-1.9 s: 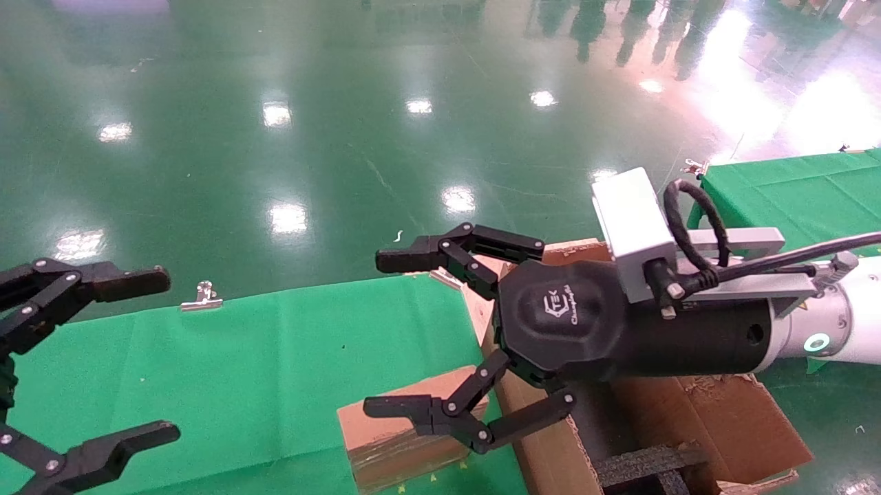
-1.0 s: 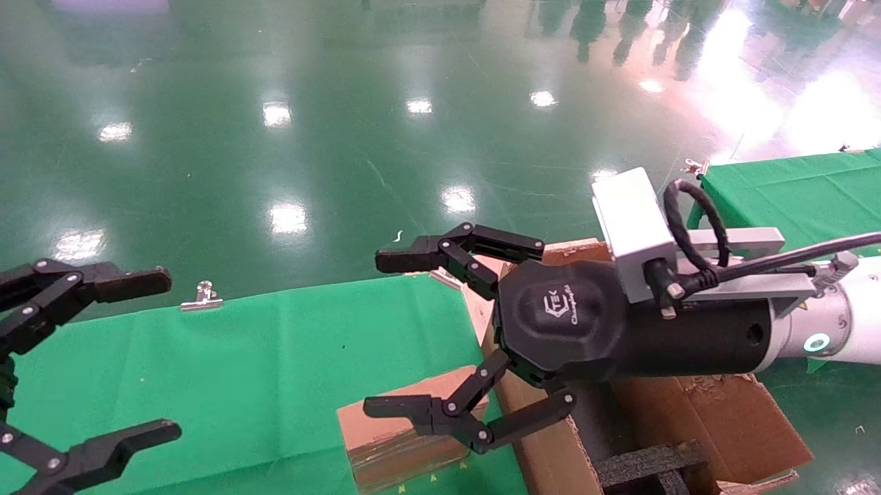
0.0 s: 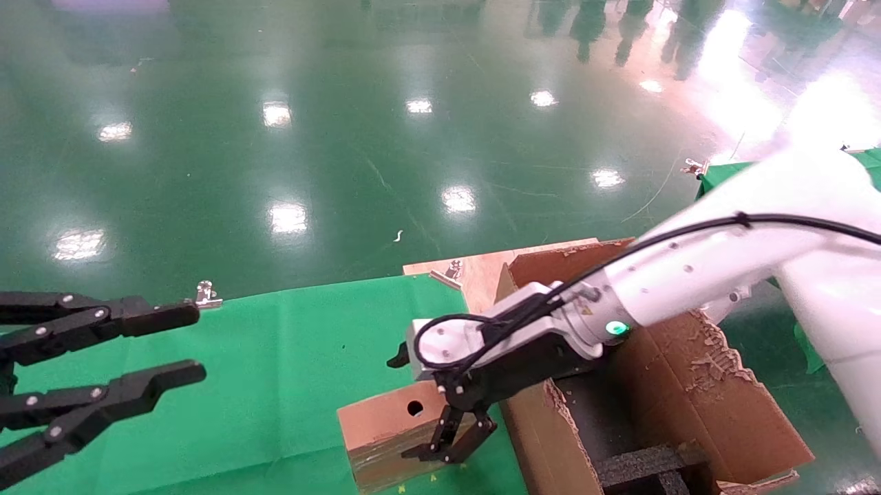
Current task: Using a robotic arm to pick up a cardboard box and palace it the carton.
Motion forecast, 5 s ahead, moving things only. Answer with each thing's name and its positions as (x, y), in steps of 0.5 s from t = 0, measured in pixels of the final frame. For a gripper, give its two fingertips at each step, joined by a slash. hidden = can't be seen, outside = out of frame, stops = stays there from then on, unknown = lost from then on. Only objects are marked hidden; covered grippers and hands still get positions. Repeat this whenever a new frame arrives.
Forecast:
small cardboard box with hole: (412, 429) (412, 429) (412, 429) (409, 425) (404, 393) (396, 270) (478, 229) (622, 239) (709, 322) (699, 316) (705, 315)
robot's left gripper: (129, 384)/(123, 320) (133, 359)/(131, 340) (133, 362)/(130, 337) (127, 389)/(120, 316) (110, 419)/(101, 299) (103, 430)/(94, 294) stops
robot's right gripper: (404, 442)/(391, 370) (420, 432)/(397, 370) (419, 428)/(396, 371) (411, 423)/(396, 384) (402, 397)/(394, 376) (397, 283)/(391, 263) (462, 225)/(458, 204) (628, 234)/(627, 216) (712, 309)/(712, 292) (706, 308)/(710, 295) (702, 301)/(712, 296)

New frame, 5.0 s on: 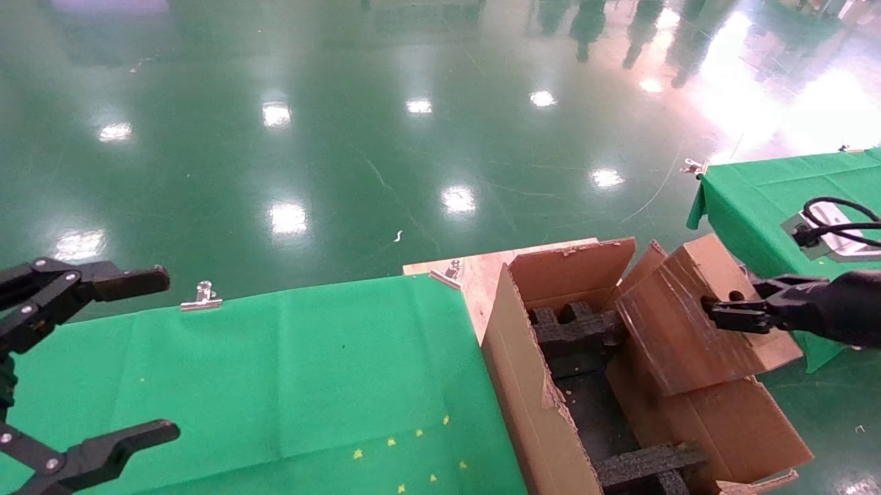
small cardboard box with hole: (705, 315) (701, 345) (693, 365) (681, 370) (671, 375) (661, 380) (655, 387) (652, 387) (650, 389) (645, 399) (641, 406)
robot's right gripper: (702, 301)/(712, 296) (693, 331)/(703, 327) (692, 347)/(702, 344) (674, 347)/(684, 344) (660, 352)/(669, 349) (652, 366)/(660, 362) (644, 373)/(652, 370) (641, 374)/(649, 370) (639, 366)/(657, 358) (631, 313)/(662, 295) (544, 261)/(571, 219)

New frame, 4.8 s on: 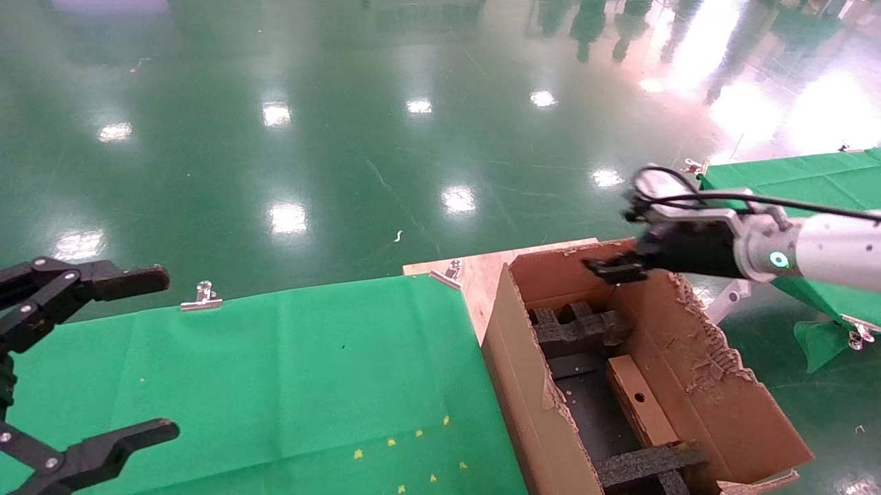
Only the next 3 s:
robot's right gripper: (585, 270)/(616, 238) (513, 265)/(536, 214) (475, 275)/(497, 221) (421, 297)/(440, 233) (384, 324)/(399, 245) (377, 361)/(386, 259) (390, 384)/(393, 267)

